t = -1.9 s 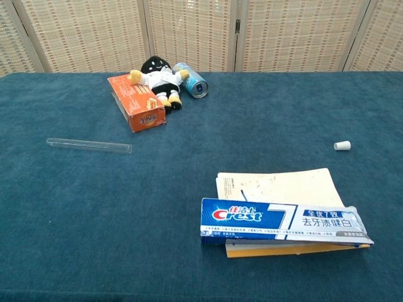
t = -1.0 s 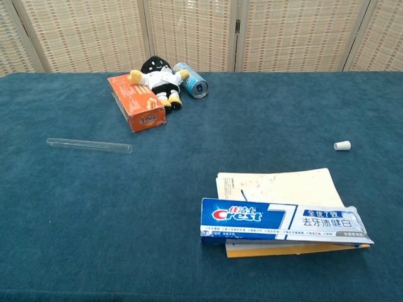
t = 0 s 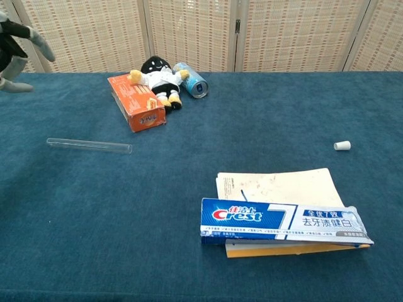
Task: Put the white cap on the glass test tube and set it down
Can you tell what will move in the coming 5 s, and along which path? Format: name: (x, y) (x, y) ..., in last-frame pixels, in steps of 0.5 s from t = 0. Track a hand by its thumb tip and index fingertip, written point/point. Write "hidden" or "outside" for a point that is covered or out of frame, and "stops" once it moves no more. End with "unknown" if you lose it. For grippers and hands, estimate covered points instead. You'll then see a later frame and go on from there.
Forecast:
glass test tube: (89, 146) (89, 146) (89, 146) (89, 146) (89, 146) (88, 146) (87, 146) (84, 140) (74, 129) (62, 123) (58, 125)
left robot hand: (32, 88)/(53, 60) (82, 116)/(96, 99) (96, 138)/(105, 123) (95, 146)/(104, 133) (97, 150)/(104, 140) (97, 150)/(102, 142) (96, 151)/(101, 143) (92, 144)/(96, 136) (82, 133)/(86, 125) (69, 128)/(74, 119) (65, 130)/(70, 121)
right robot hand: outside outside outside outside outside outside outside outside outside (402, 94)/(383, 107) (394, 111)/(369, 124)

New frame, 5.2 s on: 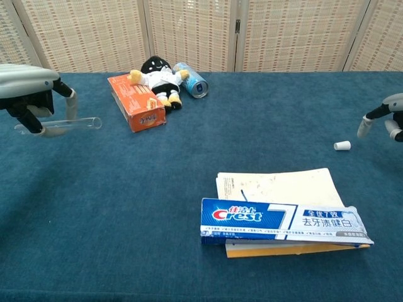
glass test tube: (58, 126) (58, 130) (59, 132) (58, 133) (57, 132) (56, 132) (55, 135) (55, 137) (54, 139) stops
white cap: (342, 146) (339, 146) (335, 146) (331, 144) stops
left robot hand: (65, 131)/(71, 123) (66, 135)/(71, 126) (67, 137)/(72, 128) (66, 138)/(70, 129) (64, 137)/(69, 128) (63, 137)/(68, 128) (63, 140)/(67, 131) (62, 143)/(67, 134) (62, 144)/(67, 135) stops
right robot hand: (387, 122)/(360, 136) (375, 127)/(352, 144) (363, 127)/(342, 144) (364, 118)/(339, 133) (381, 101)/(351, 100) (377, 120)/(344, 75) (351, 127)/(337, 111) (340, 143)/(328, 129) (337, 146)/(328, 136) (333, 145)/(327, 137) (331, 144)/(326, 138)

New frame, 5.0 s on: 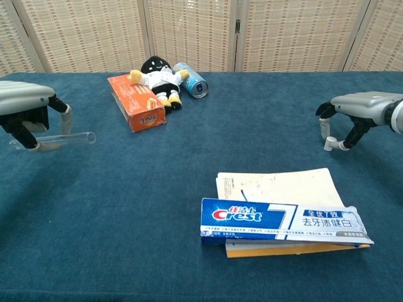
glass test tube: (53, 141) (53, 135) (81, 112) (113, 95) (137, 91) (148, 91) (151, 92) (153, 93) (156, 96) (155, 94) (149, 96)
white cap: (330, 143) (326, 135) (301, 71) (259, 29) (221, 22) (200, 25) (194, 31) (192, 37) (189, 41) (188, 45) (190, 57)
left robot hand: (61, 146)/(65, 137) (60, 139)/(65, 130) (87, 114)/(92, 105) (118, 96)/(122, 88) (142, 90)/(145, 83) (153, 90)/(155, 84) (157, 92)/(158, 85) (158, 93)/(160, 87) (161, 94)/(162, 87) (161, 93)/(162, 87) (156, 96)/(158, 89)
right robot hand: (331, 144)/(326, 138) (327, 135)/(322, 130) (304, 71)/(298, 64) (263, 28)/(257, 19) (225, 21)/(218, 11) (204, 25)/(197, 15) (197, 30)/(190, 21) (196, 36)/(189, 27) (192, 42)/(186, 33) (190, 48)/(183, 40) (190, 56)/(185, 50)

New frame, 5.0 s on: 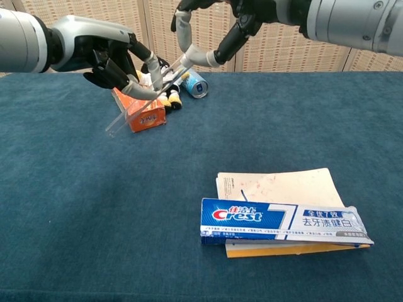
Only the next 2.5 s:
glass test tube: (149, 96) (137, 107) (131, 129) (135, 142) (140, 146) (141, 145)
white cap: (190, 57) (182, 87) (180, 128) (182, 148) (184, 153) (184, 151)
left robot hand: (156, 96)/(158, 89) (144, 111)/(147, 103) (142, 134)/(145, 125) (145, 146)/(148, 137) (127, 130)/(134, 119) outside
right robot hand: (190, 56)/(185, 50) (223, 73)/(192, 0) (274, 52)/(247, 0) (293, 53)/(269, 0) (320, 50)/(299, 0) outside

